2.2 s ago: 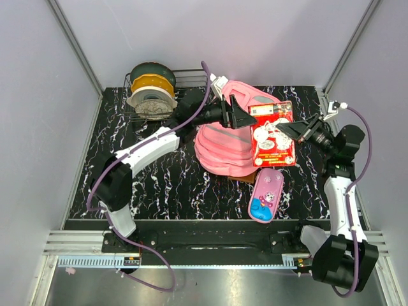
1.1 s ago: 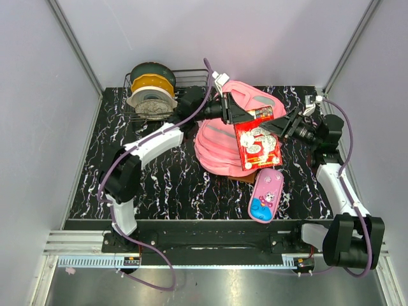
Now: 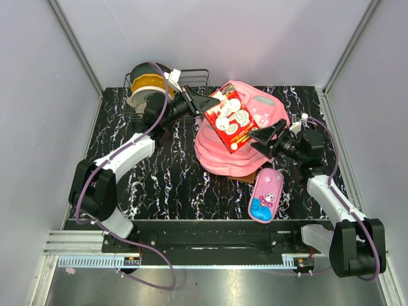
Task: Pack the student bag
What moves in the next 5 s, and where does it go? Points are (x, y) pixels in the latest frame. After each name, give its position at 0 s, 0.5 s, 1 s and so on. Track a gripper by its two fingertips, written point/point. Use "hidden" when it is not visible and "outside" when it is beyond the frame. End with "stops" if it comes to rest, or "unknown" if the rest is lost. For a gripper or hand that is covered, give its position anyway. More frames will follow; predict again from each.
red book: (231, 118) (236, 121) (240, 124) (264, 126) (292, 138) (296, 141) (296, 141) (291, 147) (269, 161) (254, 160) (259, 138)
robot's left gripper: (218, 100)/(219, 100) (220, 100)/(221, 100) (221, 102)/(223, 101) (201, 106)/(217, 114) (231, 149)/(237, 168) (234, 156)/(238, 173) (236, 160)/(236, 160) (242, 148)/(242, 148) (253, 117)/(253, 117) (258, 122)/(258, 122) (263, 122)/(263, 122)
robot's right gripper: (248, 133)/(251, 143) (242, 128)/(243, 135) (243, 131)/(243, 132) (268, 135)/(269, 137) (295, 148)/(297, 151) (297, 148)/(299, 151) (296, 148)/(298, 151) (295, 156)/(297, 159) (272, 168)/(273, 170) (259, 169)/(260, 171) (260, 145)/(261, 147)

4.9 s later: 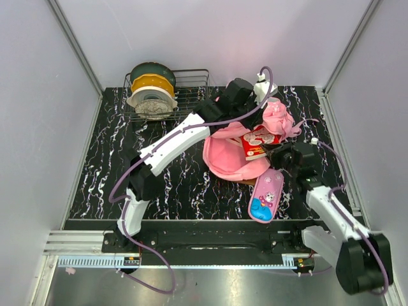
pink backpack: (246, 133) (247, 135) (247, 135) (247, 136) (249, 137) (248, 135) (247, 134) (248, 132) (255, 126) (262, 127) (264, 126)
pink and blue pencil case: (266, 195) (266, 195) (266, 195) (266, 195) (266, 195) (266, 195) (266, 195) (270, 197) (275, 198) stops
brown wallet: (244, 175) hidden hidden hidden hidden hidden hidden (252, 174) (263, 171) stops
robot's left gripper: (262, 121)/(262, 121) (265, 125)/(265, 125) (264, 124)/(264, 124) (258, 120)/(263, 123) (231, 110)/(248, 121) (201, 133)/(217, 137) (207, 141)/(218, 143) (218, 141)/(220, 141) (234, 129)/(236, 128) (249, 141)/(259, 138) (238, 137)/(252, 139)
robot's right gripper: (261, 146)/(262, 148) (252, 131)/(252, 135) (251, 125)/(254, 140) (251, 146)/(256, 158) (275, 161)/(283, 176) (270, 149)/(284, 165) (263, 153)/(274, 165) (275, 148)/(275, 148) (291, 120)/(291, 120) (294, 111)/(302, 121) (289, 116)/(300, 126)

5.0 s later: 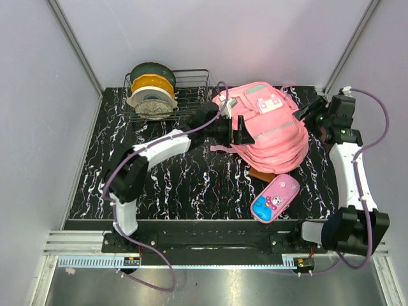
robot's left gripper: (240, 139)/(254, 141) (217, 136)/(231, 135) (228, 126)/(242, 125) (226, 133)/(239, 131) (229, 128)/(241, 127) (229, 131)/(239, 130) (234, 129)/(235, 128) (236, 128)/(237, 127) (238, 126)/(238, 126) (243, 122)/(244, 122) (241, 125)/(242, 124)
robot's right gripper: (293, 114)/(304, 124) (249, 160)/(258, 167) (238, 155)/(244, 164) (238, 148)/(242, 157) (244, 146)/(248, 154) (245, 150)/(249, 159) (243, 152)/(246, 158) (251, 148)/(256, 155) (252, 145)/(258, 150) (247, 164)/(254, 167) (258, 152)/(266, 156)

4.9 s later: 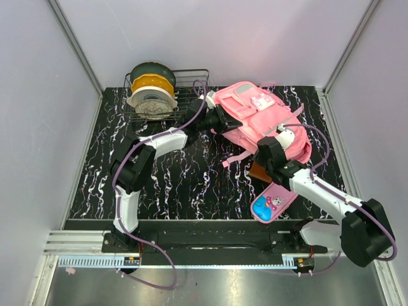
pink backpack: (263, 122) (261, 121) (260, 120) (259, 119) (258, 117) (253, 118) (243, 120) (244, 125) (244, 130) (240, 135) (238, 138)
brown wallet: (263, 171) (263, 171) (263, 171) (263, 171) (263, 171) (263, 171) (263, 171) (263, 172) (262, 174) (257, 179) (254, 182)
robot's left gripper: (241, 125)/(242, 124) (241, 123)/(241, 122) (242, 121)/(243, 121) (243, 122)/(244, 121) (242, 121)/(243, 120) (239, 119)/(239, 118) (229, 120)/(230, 119) (215, 122)/(224, 116) (234, 161)/(246, 162) (233, 169)/(245, 167) (237, 170)/(239, 169)
robot's right gripper: (258, 152)/(266, 156) (260, 147)/(268, 150) (262, 140)/(272, 142) (266, 140)/(270, 141) (268, 138)/(268, 138) (266, 141)/(266, 141) (274, 150)/(274, 150) (278, 158)/(278, 158) (264, 166)/(264, 166) (250, 175)/(250, 175) (246, 179)/(246, 179)

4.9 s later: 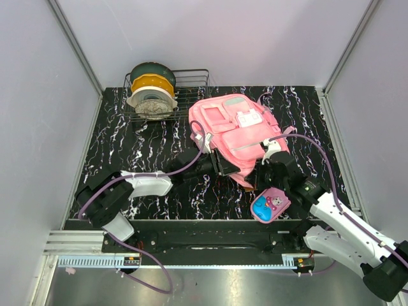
pink backpack: (238, 138) (232, 140) (217, 143) (218, 146) (213, 150) (211, 152) (209, 152) (204, 152) (198, 154) (195, 159) (195, 162)
brown wallet: (254, 182) (252, 183) (247, 186) hidden (244, 191) stops
robot's left gripper: (237, 170)/(240, 169) (222, 168)/(222, 168) (190, 163)/(190, 163) (177, 158)/(187, 155) (176, 181)/(187, 176) (169, 188)/(179, 177) (179, 179)/(179, 179) (169, 173)/(169, 172) (153, 161)/(154, 160) (147, 165)/(156, 155) (147, 180)/(160, 171)
robot's right gripper: (246, 179)/(246, 179) (243, 177)/(243, 177) (236, 173)/(236, 173) (236, 179)/(236, 179) (217, 182)/(217, 182) (209, 185)/(209, 185) (208, 185)/(208, 185) (214, 190)/(214, 190) (241, 177)/(241, 177) (217, 190)/(221, 189) (204, 202)/(210, 200)

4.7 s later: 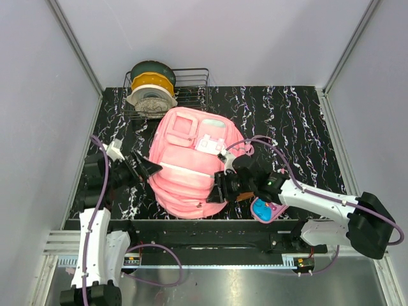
robot's left gripper: (148, 175)/(161, 167) (146, 179)/(160, 171) (146, 174)/(159, 166) (148, 174)/(160, 166) (148, 174)/(161, 166) (147, 178)/(161, 170) (149, 183)/(162, 174) (161, 184)/(173, 173) (166, 201)/(174, 187) (181, 205)/(192, 191) (194, 197)/(194, 197)
robot's right gripper: (207, 200)/(213, 198) (206, 205)/(212, 203) (202, 203)/(205, 202) (200, 206)/(202, 205) (199, 206)/(201, 206) (199, 206)/(201, 205) (200, 205)/(200, 205) (222, 197)/(222, 197) (226, 190)/(226, 190) (225, 189)/(225, 189) (228, 185)/(228, 185)

